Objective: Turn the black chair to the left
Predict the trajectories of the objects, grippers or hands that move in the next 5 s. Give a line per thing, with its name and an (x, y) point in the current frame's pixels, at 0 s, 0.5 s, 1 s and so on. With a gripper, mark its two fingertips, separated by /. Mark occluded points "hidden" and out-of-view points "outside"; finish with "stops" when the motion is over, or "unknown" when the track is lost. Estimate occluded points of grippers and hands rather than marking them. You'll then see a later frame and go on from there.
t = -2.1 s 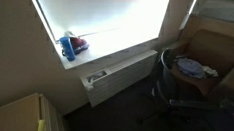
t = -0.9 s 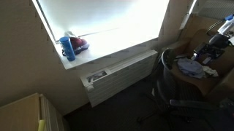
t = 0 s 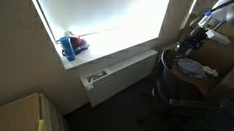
black office chair: (178, 91) (178, 91) (178, 91) (178, 91) (178, 91) (178, 91) (178, 92) (178, 92) (179, 93) (183, 93) (179, 92)
gripper: (186, 53)/(176, 51) (183, 54)/(173, 54) (175, 59)/(165, 59) (168, 62)/(159, 62) (171, 65)/(162, 64) (171, 67)/(161, 67) (167, 65)/(162, 65) (168, 69)/(165, 70) (172, 73)/(169, 75) (176, 68)/(173, 70) (171, 63)/(167, 64)

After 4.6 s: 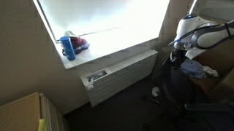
black office chair: (184, 92) (178, 91) (173, 91) stops
gripper: (178, 67)/(175, 69) (170, 63)/(166, 64) (158, 62)/(154, 62) (147, 69)/(144, 70) (143, 60)/(138, 61) (157, 38)/(147, 38) (173, 46)/(161, 46) (166, 53)/(154, 52) (160, 63)/(149, 62) (159, 64)/(153, 64) (160, 66)/(156, 66)

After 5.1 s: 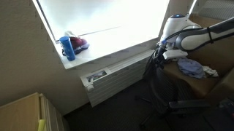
black office chair: (171, 91) (173, 91) (175, 92) stops
gripper: (160, 66)/(157, 67) (162, 71)/(160, 72) (181, 68)/(179, 69) (186, 63)/(182, 67) (172, 63)/(165, 67) (172, 65)/(164, 69) (170, 69)/(163, 73) (174, 71)/(173, 74) (181, 73)/(180, 75) (173, 67)/(170, 73) (172, 69)/(168, 75)

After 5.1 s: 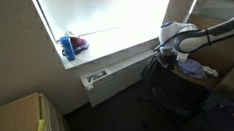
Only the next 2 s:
gripper: (172, 69)/(169, 75) (173, 72)/(172, 75) (176, 74)/(176, 77) (177, 73)/(177, 76) (203, 71)/(203, 74)

